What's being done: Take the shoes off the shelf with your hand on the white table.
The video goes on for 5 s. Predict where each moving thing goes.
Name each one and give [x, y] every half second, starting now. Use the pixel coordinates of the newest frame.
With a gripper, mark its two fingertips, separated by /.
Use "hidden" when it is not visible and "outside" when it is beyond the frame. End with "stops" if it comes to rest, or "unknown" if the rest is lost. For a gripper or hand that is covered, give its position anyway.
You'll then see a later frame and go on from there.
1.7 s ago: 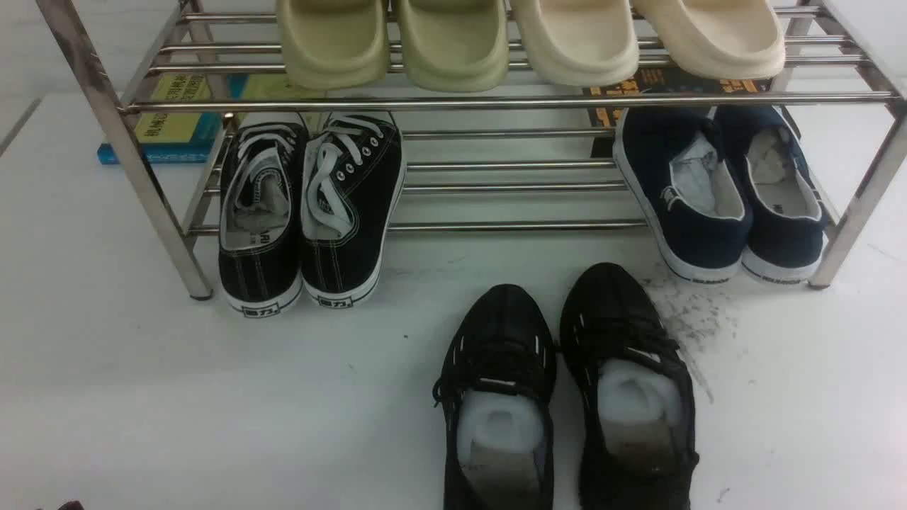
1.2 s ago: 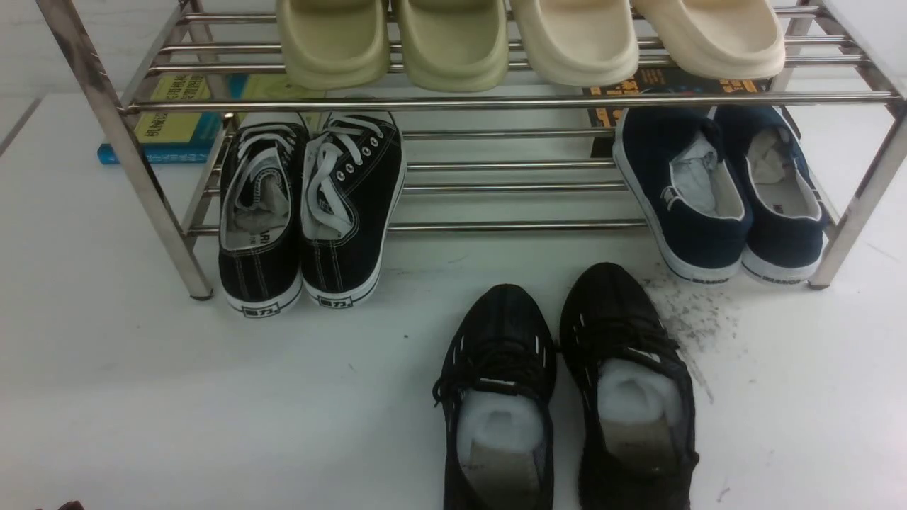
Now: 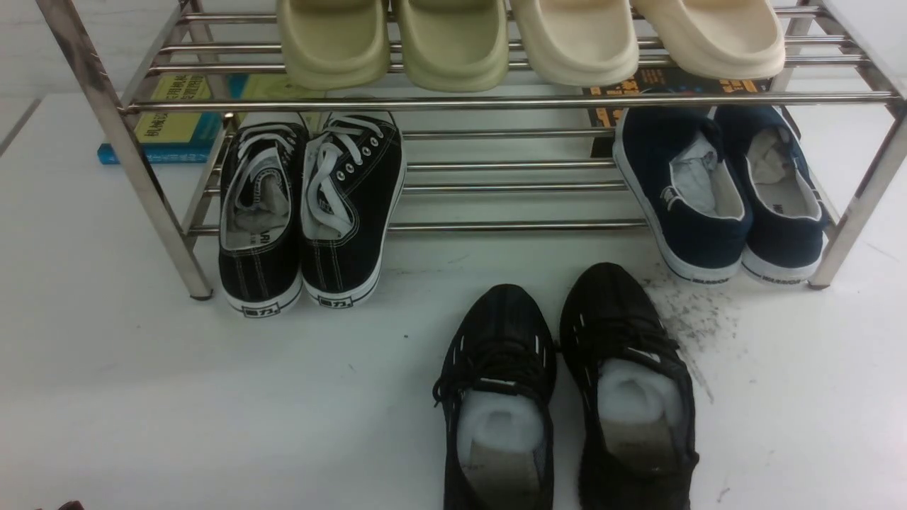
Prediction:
black canvas sneaker with white laces: [261, 215] [261, 215] [261, 215] [261, 215] [261, 215] [260, 216] [259, 216] [249, 232] [207, 307] [164, 382] [233, 403]
robot's left gripper: outside outside/[103, 505] [58, 459]/[66, 444] outside [135, 257]/[150, 250] [181, 220]/[239, 202] [211, 252]/[257, 238] [210, 253]/[212, 252] [88, 278]/[91, 277] [94, 431]/[97, 430] [176, 484]/[178, 483]

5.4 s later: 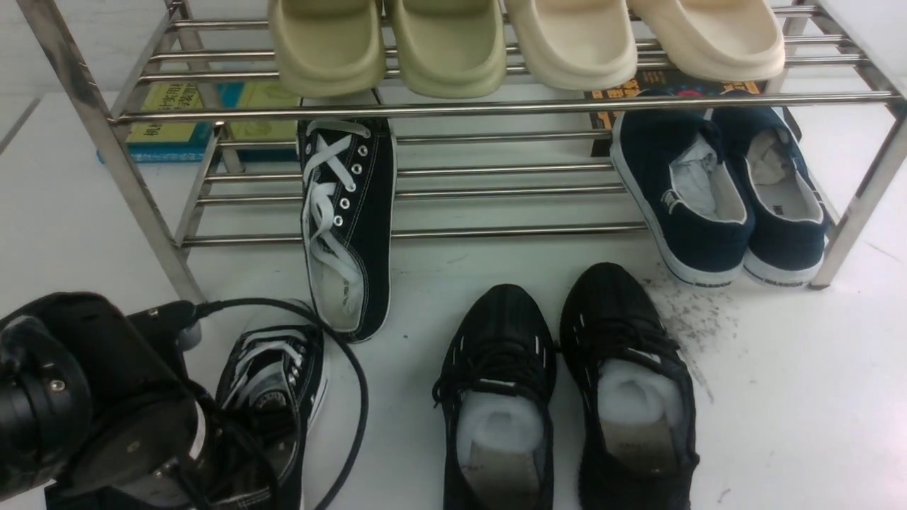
black canvas sneaker with white laces: [265, 412] [250, 407] [236, 401] [238, 400] [266, 406] [283, 408] stops
black canvas sneaker with white laces: [347, 215] [348, 213] [348, 211] [349, 210] [349, 210] [349, 210] [349, 210] [349, 210] [349, 211] [350, 216] [359, 259]
robot's left gripper: [206, 483]/[208, 482] [175, 454]/[177, 453] [95, 473]/[98, 472] [168, 480]/[171, 480] [223, 475]/[225, 475] [208, 475]/[241, 465] [175, 322]/[239, 300] [251, 238]/[306, 215] [273, 251]/[323, 234] [309, 245]/[311, 244] [318, 276]/[320, 276]

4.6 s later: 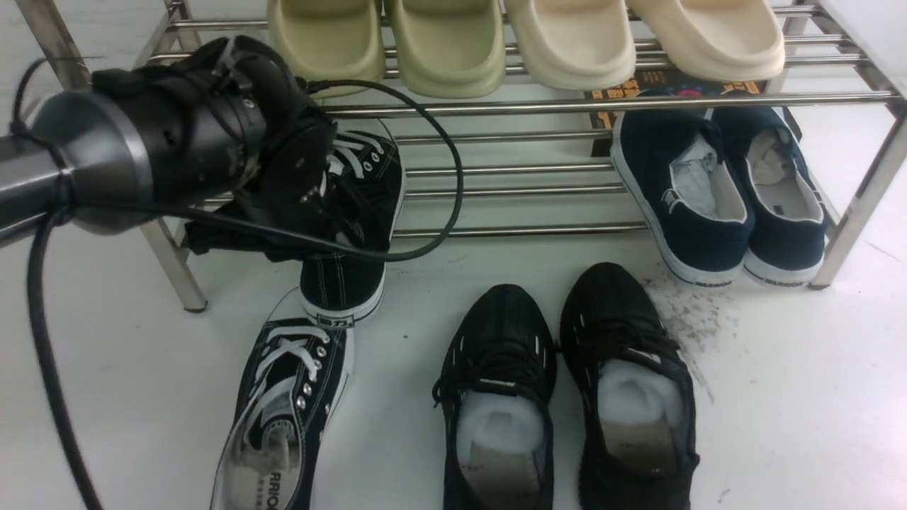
black canvas sneaker with white laces: [351, 217] [361, 275] [371, 332] [395, 352] [400, 365] [398, 375] [393, 387] stops
robot's left gripper: [308, 243]/[309, 243] [335, 313]/[337, 313] [304, 353]/[306, 353] [335, 387]/[337, 387] [339, 404]/[342, 404] [333, 450]/[336, 449] [346, 459]/[374, 451] [258, 335]/[297, 329] [233, 441]/[235, 441] [189, 443]/[244, 432] [229, 466]/[270, 461]

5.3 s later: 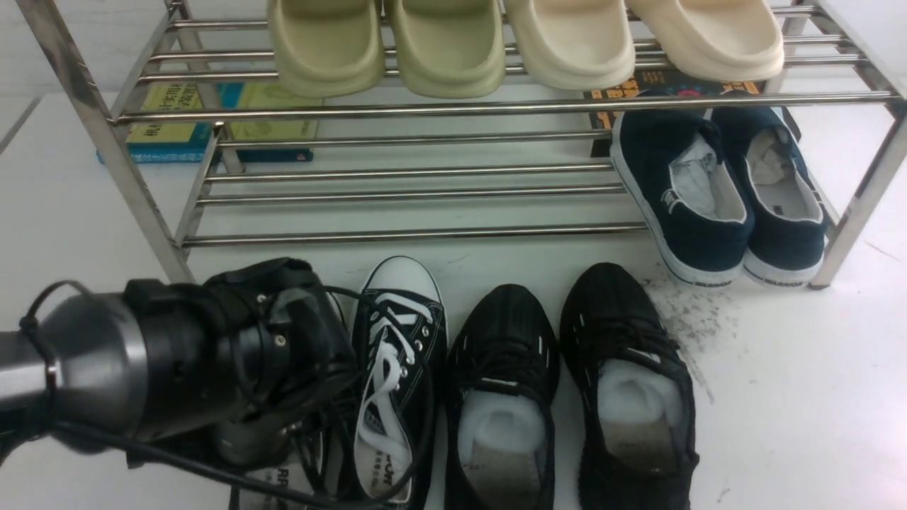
black canvas sneaker with white laces: [291, 404] [275, 404] [274, 404] [270, 405] [265, 406] [262, 406] [259, 405] [260, 404] [281, 399] stops
robot's left gripper: [236, 452]/[238, 452] [216, 445]/[218, 444] [245, 432]/[246, 432] [245, 434]/[250, 435] [245, 422]/[254, 422] [181, 410]/[230, 407] [107, 398]/[107, 397] [187, 399]/[188, 398] [229, 365]/[231, 364] [70, 366]/[72, 366] outside

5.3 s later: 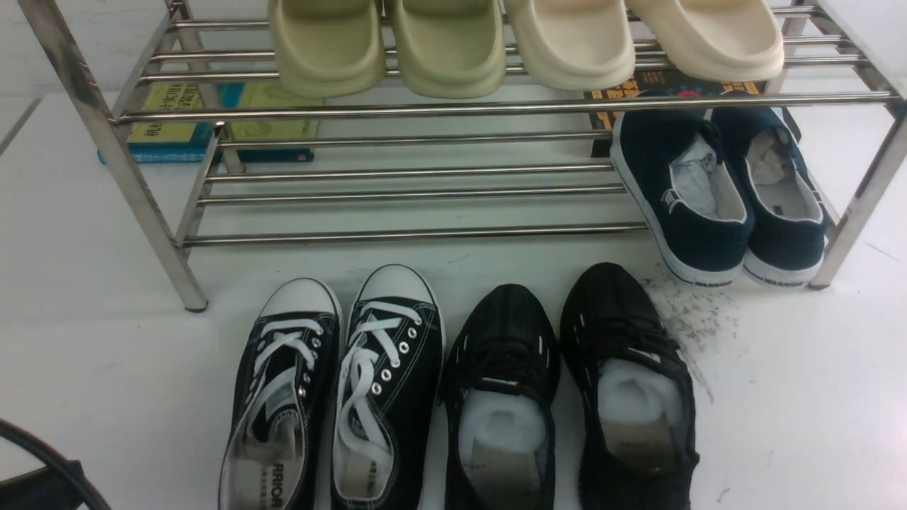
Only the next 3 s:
robot's left gripper: [66, 482]/[71, 481] [24, 458]/[31, 457] [42, 438]/[50, 437] outside outside stops

